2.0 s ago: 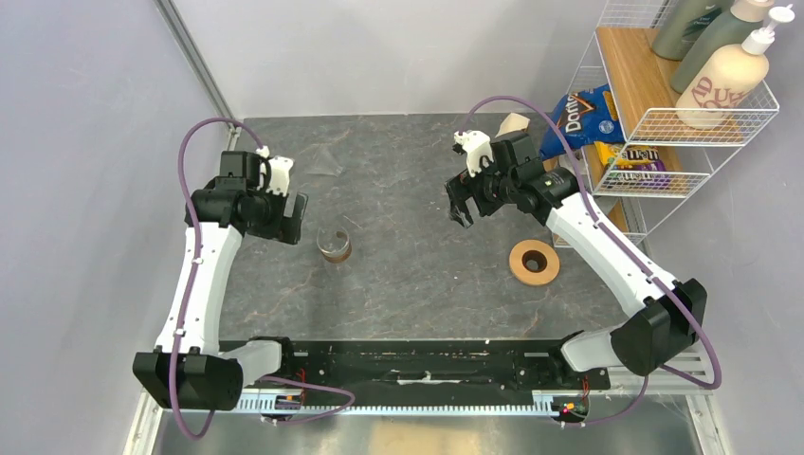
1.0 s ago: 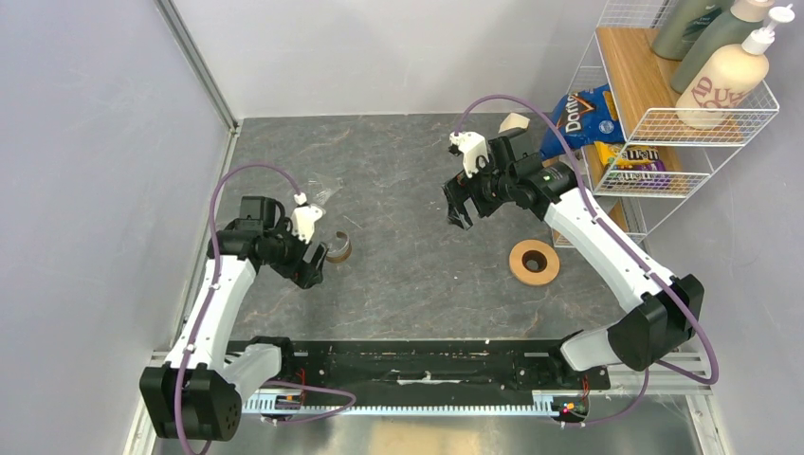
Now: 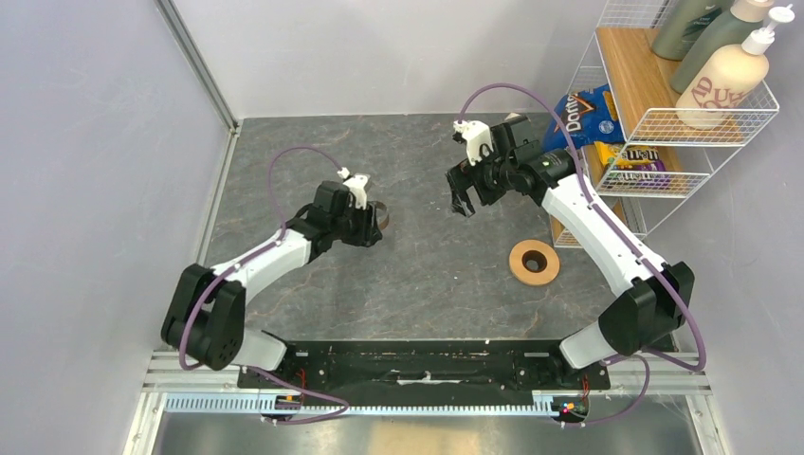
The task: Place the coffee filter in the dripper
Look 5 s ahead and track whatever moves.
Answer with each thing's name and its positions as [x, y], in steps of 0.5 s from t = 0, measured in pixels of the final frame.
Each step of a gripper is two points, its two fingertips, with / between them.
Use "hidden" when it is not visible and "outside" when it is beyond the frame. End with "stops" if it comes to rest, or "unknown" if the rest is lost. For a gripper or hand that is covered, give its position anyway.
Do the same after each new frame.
small glass carafe with brown band: [376, 217] hidden [386, 209] [386, 209] [396, 205] stops
wooden ring holder: [534, 263] [534, 263] [534, 263] [534, 263] [534, 263] [534, 263] [534, 263] [534, 263] [535, 263] [531, 247] [483, 197]
clear glass dripper cone: hidden hidden hidden hidden hidden hidden [323, 184] [334, 193] [341, 198] [341, 200] [334, 196]
robot's left gripper: [368, 233]/[381, 235] [395, 219]/[416, 225] [346, 207]/[364, 219] [367, 213]/[378, 224] [382, 202]/[393, 217] [346, 189]/[365, 206] [470, 248]/[485, 254] [500, 262]/[514, 264] [511, 260]/[522, 259] [521, 254]/[521, 254] [458, 181]/[458, 181]
robot's right gripper: [454, 208]/[480, 188] [458, 203]/[484, 187] [459, 215]/[483, 198] [465, 220]/[489, 202] [479, 234]/[500, 215] [497, 240]/[518, 218] [508, 204]/[536, 174] [502, 205]/[528, 175] [502, 209]/[528, 179] [501, 210]/[526, 180] [488, 193]/[511, 164]

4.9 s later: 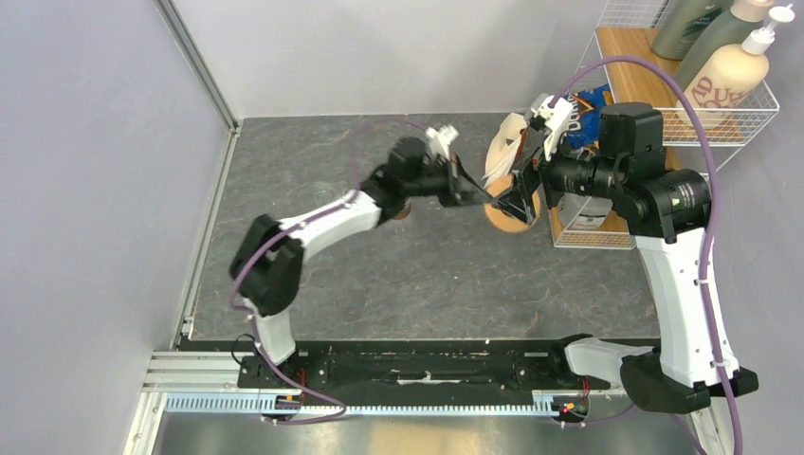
wooden ring holder: [511, 204] [407, 181] [402, 185] [397, 187] [394, 191] [394, 192] [394, 192] [395, 192] [400, 190] stops
clear glass dripper cone: [339, 200] [319, 187] [319, 188] [321, 191] [331, 197] [326, 191] [323, 190] [320, 189] [320, 189] [322, 190] [329, 195]
robot's left gripper: [490, 199]/[490, 199] [386, 180]/[386, 180] [379, 186]/[379, 186] [377, 185]/[377, 185] [374, 192]/[376, 187] [362, 203]/[372, 193] [359, 205]/[367, 199] [371, 202]/[377, 198] [375, 200]/[380, 196] [378, 198]/[385, 193] [329, 184]/[346, 176]
robot's right gripper: [493, 199]/[516, 168] [467, 182]/[490, 167] [459, 182]/[481, 172] [459, 183]/[481, 173] [459, 183]/[481, 173] [459, 184]/[483, 177] [455, 189]/[479, 185] stops

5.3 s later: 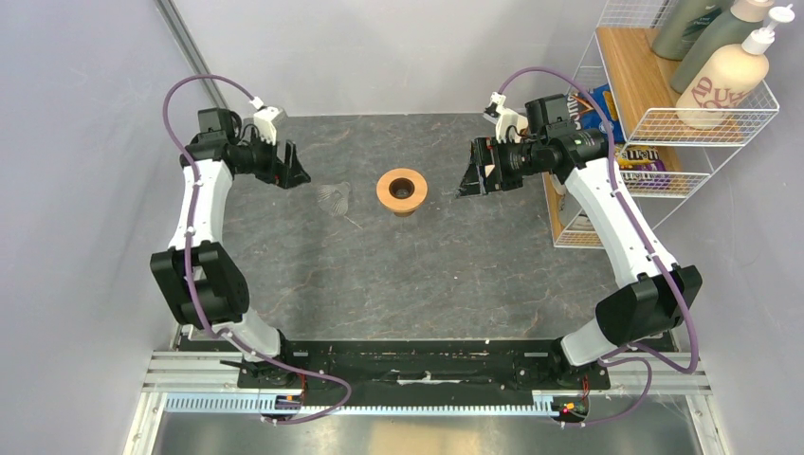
clear glass dripper cone: [333, 199] [333, 198] [332, 197] [328, 185] [347, 169] [386, 172] [400, 172] stops
robot's left gripper: [288, 169]/[310, 179] [313, 176]/[322, 198] [327, 179]/[329, 186] [323, 181]/[323, 181] [318, 152]/[318, 152] [376, 175]/[376, 175] [384, 175]/[384, 175] [386, 177]/[386, 177] [386, 176]/[386, 176] [379, 176]/[387, 173] [376, 174]/[382, 171]
robot's right gripper: [456, 194]/[479, 190] [457, 196]/[480, 191] [460, 198]/[483, 192] [460, 198]/[484, 192] [461, 190]/[487, 186] [464, 180]/[493, 178] [463, 178]/[492, 176] [461, 177]/[489, 176] [459, 177]/[487, 176] [453, 177]/[479, 177] [435, 171]/[452, 176]

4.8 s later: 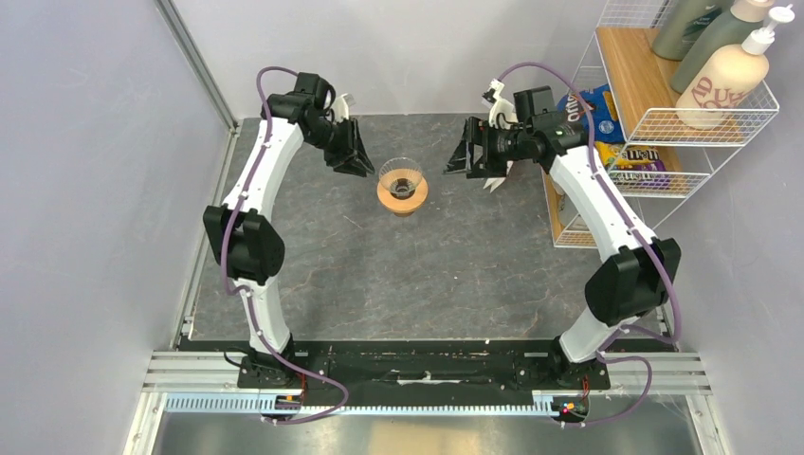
robot's left gripper: [368, 174]/[374, 171] [378, 171]/[384, 168] [379, 174]/[385, 172] [383, 175]/[386, 174] [386, 174]/[386, 174] stops
robot's right gripper: [444, 171]/[466, 175] [425, 174]/[440, 178] [420, 174]/[431, 177] [419, 173]/[423, 174] [421, 172]/[421, 172] [421, 170]/[421, 170] stops

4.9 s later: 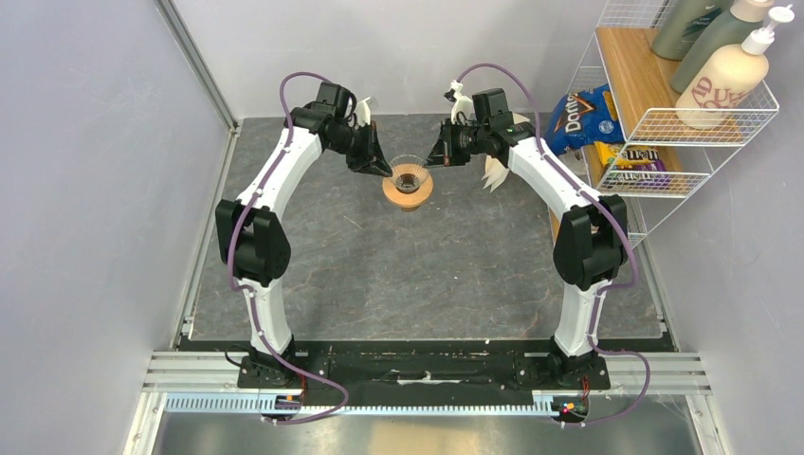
robot's left gripper: [392, 175]/[392, 175] [391, 175]/[391, 175] [391, 175]/[393, 174] [385, 174]/[400, 170] [346, 149]/[370, 143] [343, 138]/[367, 142] [336, 140]/[359, 141] stops
robot's right gripper: [425, 167]/[425, 167] [425, 166]/[425, 166] [424, 167]/[426, 167] [417, 175]/[431, 173] [447, 148]/[469, 142] [494, 160]/[508, 139] [495, 165]/[500, 143] [494, 168]/[495, 146] [498, 169]/[496, 148] [499, 170]/[496, 153] [497, 161]/[497, 161]

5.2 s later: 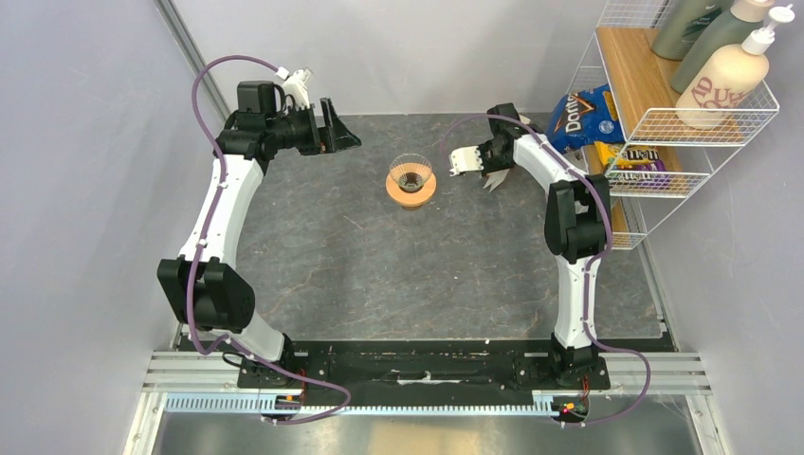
white paper coffee filter: [502, 153] [501, 163] [492, 158] [442, 171] [432, 182] [421, 146] [395, 64] [392, 59] [394, 80] [407, 148] [420, 207]
robot's left gripper: [337, 144]/[359, 142] [337, 141]/[359, 139] [345, 120]/[364, 123] [399, 161]/[410, 190] [416, 172]/[421, 193] [399, 143]/[399, 143] [376, 80]/[376, 80] [375, 80]/[375, 80] [379, 101]/[383, 110] [345, 129]/[348, 158] [376, 167]/[381, 197]
robot's right gripper: [497, 162]/[497, 162] [500, 141]/[500, 141] [483, 131]/[483, 131] [449, 172]/[449, 172] [439, 177]/[439, 177] [436, 142]/[451, 109] [443, 77]/[456, 58] [407, 87]/[411, 68] [396, 96]/[396, 96] [423, 181]/[423, 181] [433, 218]/[433, 218]

